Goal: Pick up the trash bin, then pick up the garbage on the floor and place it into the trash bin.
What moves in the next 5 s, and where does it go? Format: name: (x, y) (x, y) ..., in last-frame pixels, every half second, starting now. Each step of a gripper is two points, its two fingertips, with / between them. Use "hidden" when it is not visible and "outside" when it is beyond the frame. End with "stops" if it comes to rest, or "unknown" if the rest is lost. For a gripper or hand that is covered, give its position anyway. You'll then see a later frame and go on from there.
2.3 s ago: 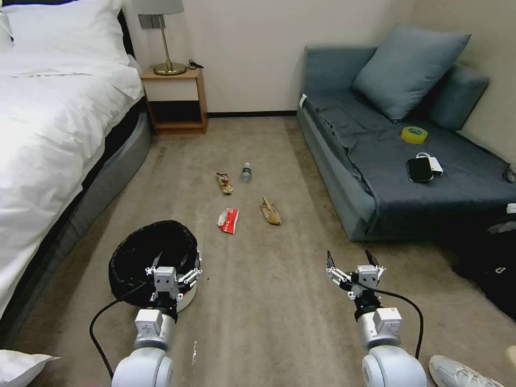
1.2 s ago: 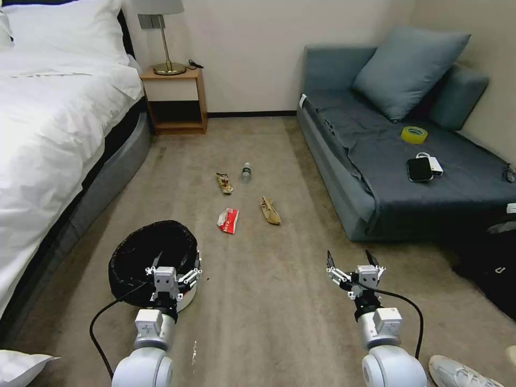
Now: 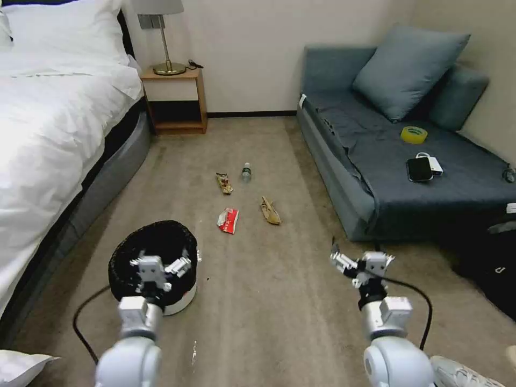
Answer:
white trash bin with black liner: (153, 267) (153, 267) (153, 267) (153, 267) (153, 267) (153, 267) (153, 267) (153, 267) (151, 268) (145, 261) (139, 256)
robot's left gripper: (148, 248)/(186, 247) (116, 234)/(158, 229) (74, 242)/(118, 231) (72, 256)/(110, 242) (84, 261)/(119, 247) (91, 275)/(124, 260) (104, 276)/(133, 263) (115, 274)/(126, 268) (118, 273)/(119, 272) (106, 254)/(107, 254) (93, 254)/(94, 254)
robot's right gripper: (374, 242)/(335, 241) (394, 223)/(350, 218) (389, 221)/(346, 217) (389, 221)/(346, 217) (383, 219)/(341, 215) (380, 217)/(338, 214) (381, 217)/(340, 214) (382, 217)/(340, 214) (384, 212)/(342, 209) (386, 206)/(345, 201) (381, 205)/(340, 203)

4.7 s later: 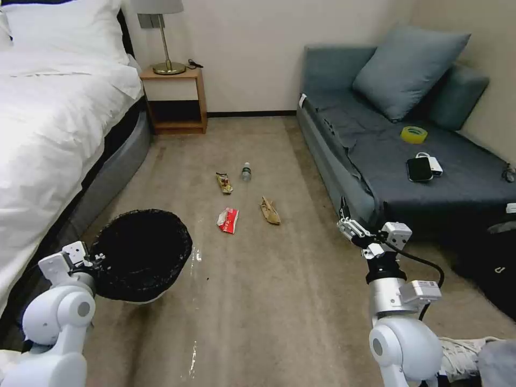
white trash bin with black liner: (142, 256) (137, 255) (134, 252) (131, 251) (129, 251) (131, 251) (134, 251) (137, 254) (134, 257) (131, 259) (131, 262)
crumpled brown paper bag: (270, 211) (269, 216) (271, 234) (272, 257) (274, 282) (275, 303) (276, 307) (276, 307) (276, 307) (276, 307) (275, 295)
red and white wrapper: (228, 220) (227, 225) (225, 245) (222, 269) (219, 296) (216, 320) (215, 325) stops
small plastic bottle with green label: (247, 173) (245, 176) (245, 188) (244, 203) (244, 218) (243, 231) stops
gold snack wrapper: (224, 183) (222, 187) (221, 200) (219, 216) (216, 235) (214, 250) stops
robot's left gripper: (98, 256)/(100, 255) (92, 253)/(93, 252) (89, 250)/(90, 250) (86, 250)/(88, 249) (85, 250)/(86, 250) (87, 251)/(88, 250) (92, 249)/(94, 249) (95, 255)/(96, 254) (90, 261)/(91, 260) stops
robot's right gripper: (383, 206)/(343, 202) (379, 206)/(339, 203) (376, 207)/(336, 205) (372, 208)/(333, 206) (367, 209)/(328, 208) (362, 210)/(324, 209) (304, 239)/(275, 239) (290, 277)/(264, 282) (282, 289)/(259, 298) (285, 298)/(267, 307) (279, 302)/(275, 305)

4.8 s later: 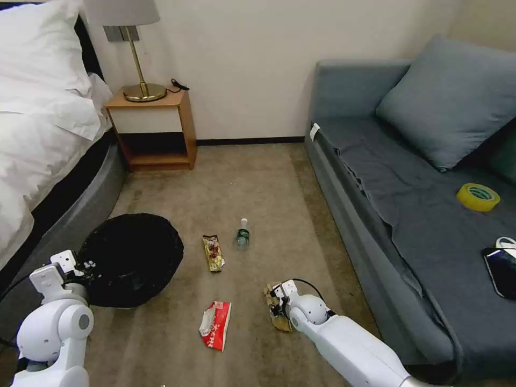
white trash bin with black liner: (130, 260) (134, 263) (139, 266) (144, 268) (146, 269) (143, 267) (139, 265) (136, 268) (135, 271) stops
crumpled brown paper bag: (277, 307) (272, 277) (228, 253) (159, 248) (146, 266) (140, 287) (134, 285) (132, 288) (131, 290) stops
robot's left gripper: (86, 261)/(88, 261) (88, 261)/(90, 261) (100, 267)/(101, 266) (105, 269)/(106, 269) (106, 270)/(107, 269) (103, 269)/(104, 269) (95, 265)/(96, 265) (94, 269)/(95, 269) (92, 274)/(93, 274) stops
robot's right gripper: (282, 302)/(271, 307) (278, 303)/(278, 303) (207, 233)/(207, 233) (154, 247)/(154, 247) (155, 251)/(139, 258) (180, 211)/(145, 223) (237, 249)/(207, 258) (236, 302)/(208, 315) (230, 311)/(203, 325) (232, 311)/(207, 324) (227, 315)/(216, 321)

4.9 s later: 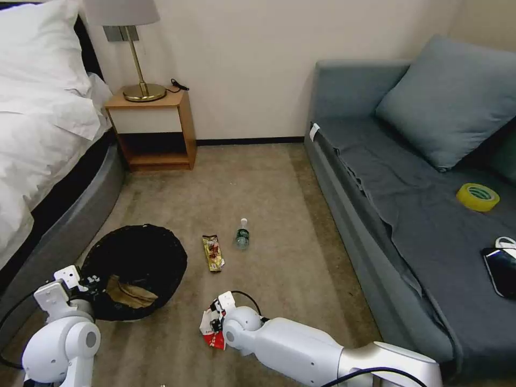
white trash bin with black liner: (133, 273) (133, 273) (133, 273) (141, 272) (145, 272) (146, 270) (145, 269) (142, 267) stops
crumpled brown paper bag: (129, 292) (129, 292) (129, 292) (137, 292) (143, 293) (143, 290) (142, 288) (139, 287) stops
red and white wrapper: (215, 326) (219, 313) (223, 301) (176, 241) (143, 253) (144, 276) (148, 288) (145, 288) stops
small plastic bottle with green label: (243, 235) (243, 235) (243, 235) (243, 235) (243, 235) hidden hidden (243, 235) (242, 238) (242, 249) (241, 270)
gold snack wrapper: (213, 253) (213, 253) (213, 253) (213, 253) (213, 253) (213, 253) (213, 253) (213, 253) (212, 257) (210, 270) (207, 295)
robot's left gripper: (90, 276)/(91, 275) (90, 275)/(91, 275) (90, 275)/(91, 275) (98, 275)/(99, 274) (106, 274)/(107, 274) (106, 274)/(107, 273) (101, 271)/(102, 270) (99, 270)/(100, 269) stops
robot's right gripper: (229, 315)/(215, 323) (220, 315)/(220, 315) (223, 294)/(223, 294) (184, 222)/(184, 222) (143, 252)/(142, 252) (160, 243)/(142, 250) (280, 146)/(246, 159) (366, 187)/(322, 190) (351, 216)/(308, 219) (345, 215)/(304, 219) (342, 214)/(302, 218)

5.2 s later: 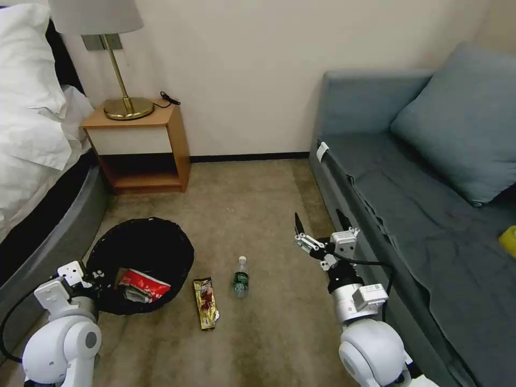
white trash bin with black liner: (139, 266) (137, 270) (131, 268) (123, 268) (119, 271) (117, 270) (117, 270) (117, 269) (122, 269) (128, 268) (132, 266)
crumpled brown paper bag: (136, 285) (133, 289) (127, 286) (120, 286) (115, 289) (114, 288) (114, 287) (114, 287) (118, 287) (125, 286) (129, 284)
red and white wrapper: (143, 286) (139, 289) (134, 288) (127, 288) (122, 290) (121, 290) (120, 289) (121, 289) (126, 288) (132, 287) (136, 285)
small plastic bottle with green label: (240, 278) (240, 278) (240, 278) (240, 278) (240, 278) (240, 278) (240, 278) (241, 276) (217, 261) (175, 238) (155, 237)
robot's left gripper: (96, 270)/(97, 269) (94, 273)/(95, 272) (88, 270)/(89, 270) (79, 270)/(80, 269) (72, 273)/(73, 273) (70, 273)/(71, 273) (70, 272)/(71, 271) (69, 272)/(70, 271) (71, 270)/(72, 270) (85, 271)/(86, 271) (90, 268)/(91, 267)
robot's right gripper: (337, 211)/(297, 217) (309, 203)/(272, 212) (281, 225)/(250, 233) (261, 256)/(235, 263) (257, 268)/(233, 277) (253, 270)/(230, 279) (255, 273)/(236, 282) (248, 277)/(239, 282) (255, 258)/(251, 260) (191, 208)/(184, 209) (146, 264)/(138, 267)

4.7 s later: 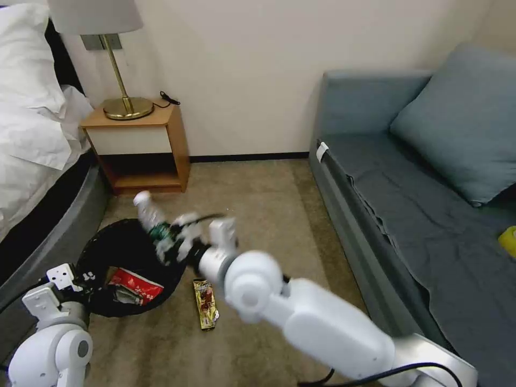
red and white wrapper: (135, 287) (136, 284) (138, 281) (135, 281) (133, 282) (128, 283) (128, 282) (128, 282) (126, 284) (125, 287) (124, 289)
small plastic bottle with green label: (158, 228) (153, 243) (148, 259) (162, 277) (160, 278) (156, 278) (156, 277) (156, 277) (155, 279) (152, 281) (151, 283)
gold snack wrapper: (206, 304) hidden hidden (206, 304) (206, 304) (206, 304) (204, 319) stops
robot's right gripper: (163, 237)/(155, 239) (147, 263)/(139, 267) (163, 257)/(139, 268) (179, 205)/(140, 215) (307, 156)/(269, 165) (325, 194)/(285, 200) (317, 195)/(278, 202) (280, 199)/(249, 204) (234, 261)/(208, 273) (223, 299)/(199, 318) (219, 313)/(196, 334)

